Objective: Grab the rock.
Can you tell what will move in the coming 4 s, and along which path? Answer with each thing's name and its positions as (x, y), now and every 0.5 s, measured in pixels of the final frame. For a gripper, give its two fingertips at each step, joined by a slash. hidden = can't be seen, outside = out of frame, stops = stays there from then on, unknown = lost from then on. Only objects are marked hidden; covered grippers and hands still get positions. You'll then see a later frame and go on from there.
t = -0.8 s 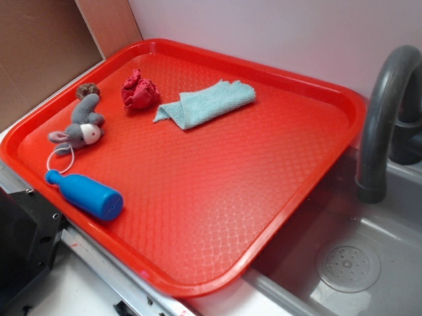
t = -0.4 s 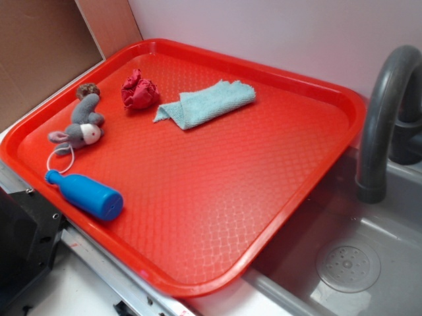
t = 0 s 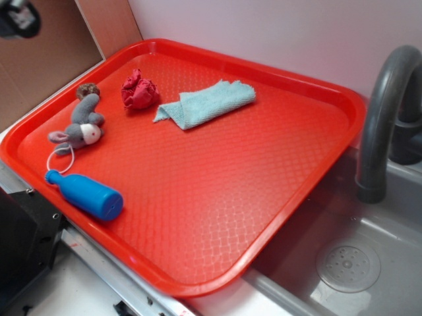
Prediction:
small brown rock: (88, 92) (88, 92) (88, 92) (88, 92) (88, 92) (88, 92) (88, 92) (86, 87) (78, 46)
robot's right gripper: outside/(25, 29) (29, 47)/(76, 29) (53, 62)/(94, 43) (62, 77)/(101, 60) (69, 89)/(108, 73) (67, 104)/(106, 89) (75, 104)/(104, 93) (75, 103)/(103, 94) (72, 47)/(102, 45)

